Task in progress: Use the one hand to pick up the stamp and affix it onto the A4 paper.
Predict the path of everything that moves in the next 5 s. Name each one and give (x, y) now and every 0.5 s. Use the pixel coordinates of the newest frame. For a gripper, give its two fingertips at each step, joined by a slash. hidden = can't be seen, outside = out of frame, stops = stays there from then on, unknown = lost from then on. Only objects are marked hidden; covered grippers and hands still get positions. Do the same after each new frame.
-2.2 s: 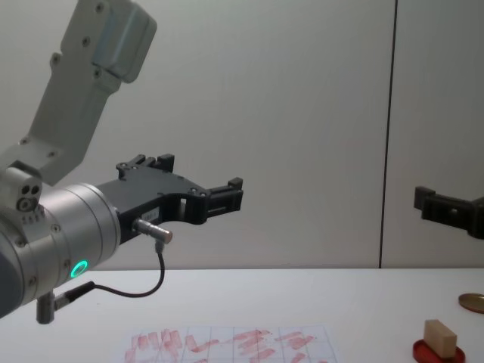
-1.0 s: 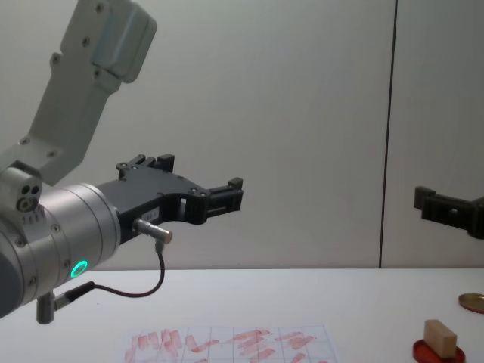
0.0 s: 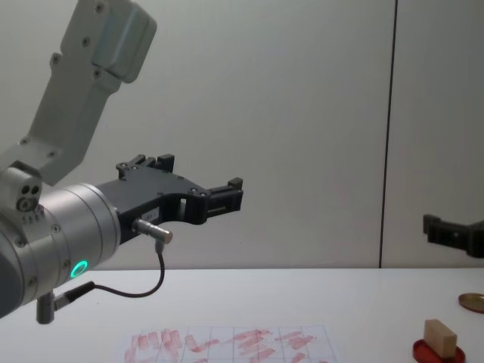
wooden stamp block: (440, 339) (440, 339) (440, 339) (440, 339) (440, 339) (440, 339) (444, 340) (447, 335) (427, 297) (392, 267) (346, 309)
robot's right gripper: (424, 224)/outside (421, 251)/(481, 243) (420, 281)/(478, 275) (418, 300)/(475, 295) (421, 318)/(462, 314) (430, 327)/(445, 326) (435, 332)/(447, 331) (438, 328)/(451, 327) (426, 273)/(439, 272) (384, 254)/(396, 251) (331, 303)/(343, 300)

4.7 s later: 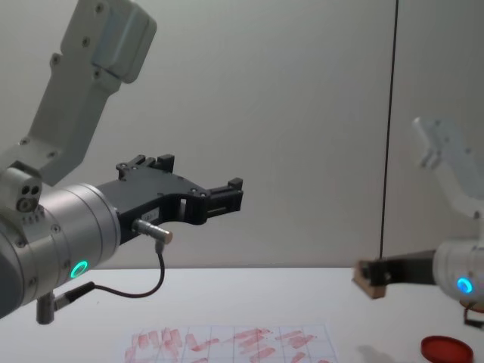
wooden stamp block: (369, 279) (330, 329) (321, 355) (319, 358) (317, 360) (315, 361) (319, 330) (324, 298) (328, 266) (378, 265) (423, 290)
robot's right gripper: (360, 269)/(372, 266) (321, 320)/(333, 316) (313, 348)/(324, 343) (310, 359)/(321, 354) outside/(319, 361) outside outside/(320, 361) (307, 329)/(318, 326) (322, 256)/(334, 253) (373, 256)/(385, 253) (416, 281)/(428, 279)

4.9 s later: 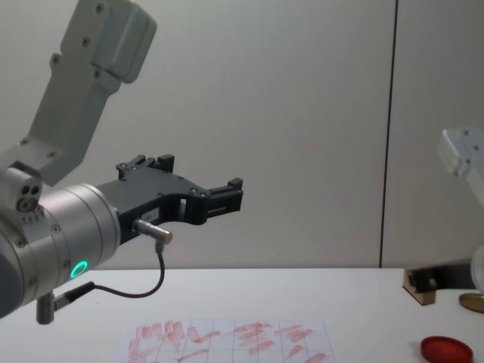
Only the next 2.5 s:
wooden stamp block: (419, 286) (439, 305) (448, 324) (454, 339) stops
robot's right gripper: (411, 277)/(423, 274) (431, 296)/(443, 294) (437, 311)/(449, 309) (431, 325)/(455, 321) (417, 310)/(465, 300) (416, 262)/(471, 249)

